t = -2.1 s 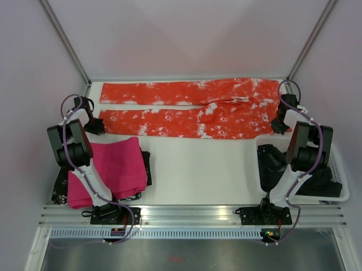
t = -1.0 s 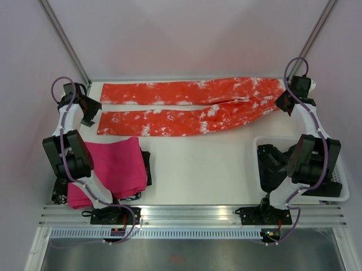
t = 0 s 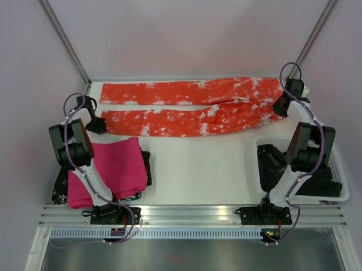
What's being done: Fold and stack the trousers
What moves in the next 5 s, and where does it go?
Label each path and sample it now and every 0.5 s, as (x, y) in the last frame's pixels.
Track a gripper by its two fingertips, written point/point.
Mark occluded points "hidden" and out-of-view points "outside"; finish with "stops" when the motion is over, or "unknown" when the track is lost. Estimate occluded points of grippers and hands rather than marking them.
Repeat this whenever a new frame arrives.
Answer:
red and white tie-dye trousers: (196, 106) (196, 105) (195, 97) (199, 90) (198, 93) stops
robot's left gripper: (106, 132)/(106, 132) (103, 127)/(103, 127) (89, 105)/(89, 105) (94, 82)/(94, 82) (96, 85)/(96, 85) (94, 89)/(94, 89) (99, 91)/(99, 91) (98, 84)/(105, 71) (99, 92)/(109, 79) (111, 112)/(117, 99) (115, 102)/(115, 102)
robot's right gripper: (275, 112)/(275, 112) (275, 112)/(275, 112) (280, 96)/(280, 96) (274, 71)/(274, 71) (268, 76)/(268, 76) (266, 77)/(266, 77) (265, 77)/(265, 77) (258, 68)/(270, 74) (261, 76)/(277, 81) (266, 91)/(277, 101) (268, 96)/(269, 97)

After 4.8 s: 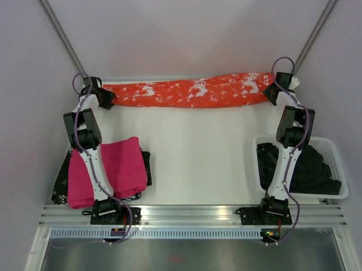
red and white tie-dye trousers: (197, 92) (197, 97) (198, 110) (199, 118) (199, 118) (199, 118) (199, 118) (198, 116) stops
robot's left gripper: (114, 105)/(116, 97) (112, 105)/(112, 105) (101, 119)/(108, 110) (92, 108)/(104, 97) (103, 118)/(109, 110) (105, 116)/(107, 113) (106, 110)/(106, 110) (105, 103)/(105, 103) stops
robot's right gripper: (266, 94)/(272, 100) (270, 102)/(270, 102) (269, 120)/(279, 126) (271, 89)/(287, 97) (264, 103)/(278, 111) (265, 102)/(279, 111) (264, 103)/(278, 111) (265, 100)/(278, 110) (264, 107)/(275, 114) (265, 105)/(275, 113) (271, 108)/(271, 108)

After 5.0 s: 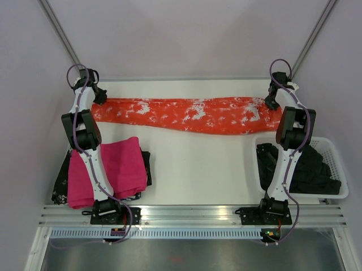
red and white tie-dye trousers: (198, 115) (198, 114) (198, 112) (198, 111) (198, 111) (198, 111) (192, 109) (172, 104) (169, 103) (180, 106) (192, 108)
robot's left gripper: (105, 101)/(105, 101) (104, 98)/(104, 98) (105, 95)/(105, 95) (101, 98)/(109, 85) (82, 107)/(96, 98) (95, 107)/(107, 101) (105, 108)/(106, 108) (92, 86)/(92, 86) (89, 72)/(89, 72) (105, 85)/(105, 85) (155, 89)/(155, 89)
robot's right gripper: (271, 108)/(271, 108) (275, 104)/(275, 104) (275, 101)/(275, 101) (263, 93)/(274, 101) (258, 93)/(272, 99) (258, 96)/(273, 102) (258, 97)/(273, 103) (230, 99)/(243, 104) (168, 106)/(177, 107) (151, 104)/(151, 104) (199, 75)/(208, 78)

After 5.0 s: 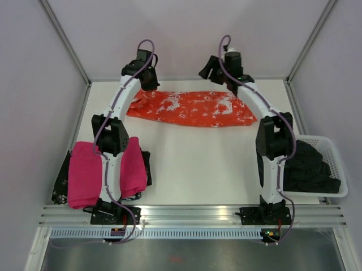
red and white tie-dye trousers: (192, 108) (194, 108) (195, 108) (195, 108) (195, 108) (196, 108) (171, 104) (166, 103) (174, 104) (188, 105) (189, 105)
robot's left gripper: (155, 89)/(155, 89) (177, 104)/(177, 104) (181, 105)/(194, 102) (131, 100)/(144, 91) (128, 109)/(140, 102) (138, 109)/(140, 108) (121, 99)/(121, 99) (139, 74)/(139, 74) (185, 95)/(185, 95) (201, 99)/(201, 99) (203, 98)/(203, 98)
robot's right gripper: (199, 75)/(209, 78) (229, 93)/(241, 96) (228, 96)/(239, 100) (198, 98)/(209, 99) (188, 113)/(190, 113) (188, 106)/(196, 106) (235, 87)/(246, 89) (233, 94)/(243, 97) (235, 99)/(245, 102) (232, 103)/(240, 105) (214, 108)/(216, 109)

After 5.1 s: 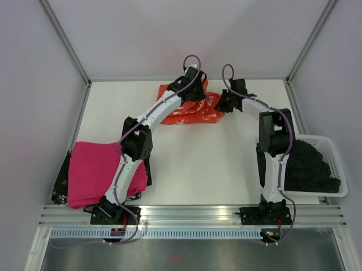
red and white tie-dye trousers: (189, 105) (192, 104) (191, 105) (191, 105) (193, 107) (195, 107) (195, 107) (193, 107) (179, 106) (140, 102) (129, 112)
robot's left gripper: (204, 97)/(204, 97) (217, 99)/(217, 99) (212, 108)/(228, 104) (136, 86)/(149, 77) (153, 103)/(164, 97) (171, 110)/(181, 105) (175, 109)/(175, 108) (174, 109)/(175, 109) (161, 104)/(162, 103) (102, 110)/(103, 109) (85, 136)/(86, 134)
robot's right gripper: (214, 109)/(216, 110) (219, 112)/(220, 112) (226, 98)/(234, 102) (214, 95)/(223, 98) (216, 116)/(218, 116) (214, 102)/(226, 106) (215, 107)/(228, 110) (219, 110)/(219, 110) (207, 109)/(207, 109) (166, 103)/(166, 103) (147, 129)/(147, 129)

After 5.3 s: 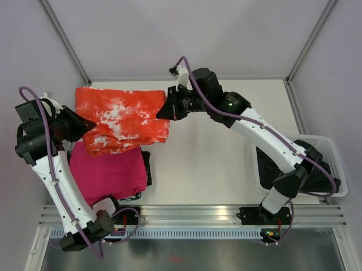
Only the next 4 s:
red and white tie-dye trousers: (122, 119) (127, 137) (120, 151) (116, 157) (114, 160) (110, 163) (108, 168) (105, 172) (108, 170)
robot's left gripper: (92, 126)/(94, 124) (102, 151)/(103, 149) (90, 166)/(91, 164) (85, 172)/(86, 170) (79, 172)/(80, 170) (46, 157)/(62, 140) (132, 141)/(140, 138) (142, 162)/(143, 162) (135, 107)/(156, 103)
robot's right gripper: (158, 116)/(158, 116) (161, 131)/(161, 131) (150, 139)/(150, 139) (142, 145)/(142, 145) (138, 150)/(138, 150) (154, 128)/(167, 123) (202, 97)/(215, 97) (208, 107)/(224, 108) (216, 79)/(234, 81)

